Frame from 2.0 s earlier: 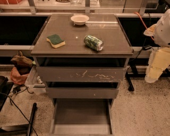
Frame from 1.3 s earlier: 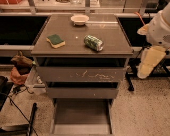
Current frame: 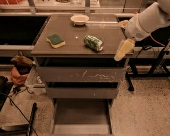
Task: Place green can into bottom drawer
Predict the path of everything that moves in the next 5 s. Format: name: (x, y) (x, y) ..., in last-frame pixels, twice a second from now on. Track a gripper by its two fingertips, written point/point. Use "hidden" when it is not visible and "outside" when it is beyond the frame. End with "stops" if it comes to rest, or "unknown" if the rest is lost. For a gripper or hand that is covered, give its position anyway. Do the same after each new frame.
robot gripper: (117, 59)/(118, 24) (111, 56)/(114, 24) (105, 53)/(108, 22) (101, 50)/(104, 22) (98, 50)/(103, 24) (97, 51)/(100, 28) (95, 51)/(97, 30) (95, 49)/(96, 35) (96, 47)/(97, 36) (99, 51)/(101, 39) (98, 51)/(99, 39)

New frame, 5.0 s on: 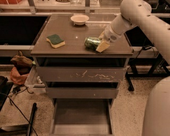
green can: (95, 44) (96, 45) (99, 48) (97, 76) (96, 85) (96, 86) (99, 89) (98, 86) (97, 86) (94, 90) (92, 91)
robot gripper: (98, 51)/(99, 39) (100, 53)/(101, 40) (102, 58)/(104, 42) (104, 89)/(104, 66) (104, 100)/(103, 74) (103, 99)/(102, 76) (103, 100)/(103, 82) (102, 97)/(103, 79) (100, 97)/(101, 80) (97, 99)/(98, 84) (93, 99)/(95, 87)

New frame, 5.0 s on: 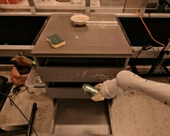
green can: (92, 91) (91, 89) (88, 88) (84, 89) (82, 90) (82, 92) (83, 93) (83, 99) (82, 108) (81, 111) (83, 109)
robot gripper: (93, 99)/(95, 87) (93, 97)/(95, 85) (90, 96)/(92, 84) (85, 96)/(88, 85) (83, 97)/(87, 87) (83, 98)/(87, 88) (84, 99)/(87, 90) (82, 106)/(87, 97) (81, 115)/(85, 106) (80, 118)/(85, 109) (83, 115)/(87, 107)

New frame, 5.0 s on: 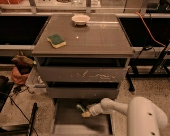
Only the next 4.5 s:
green can: (83, 109) (83, 111) (84, 113) (84, 115) (84, 115) (84, 117) (83, 120) stops
robot gripper: (83, 115)/(87, 107) (84, 117)/(88, 109) (84, 119)/(88, 111) (85, 120)/(88, 113) (85, 121)/(88, 113) (84, 122)/(89, 112) (83, 124)/(89, 112) (87, 122)/(92, 111) (91, 119)/(96, 110) (94, 117)/(98, 110)

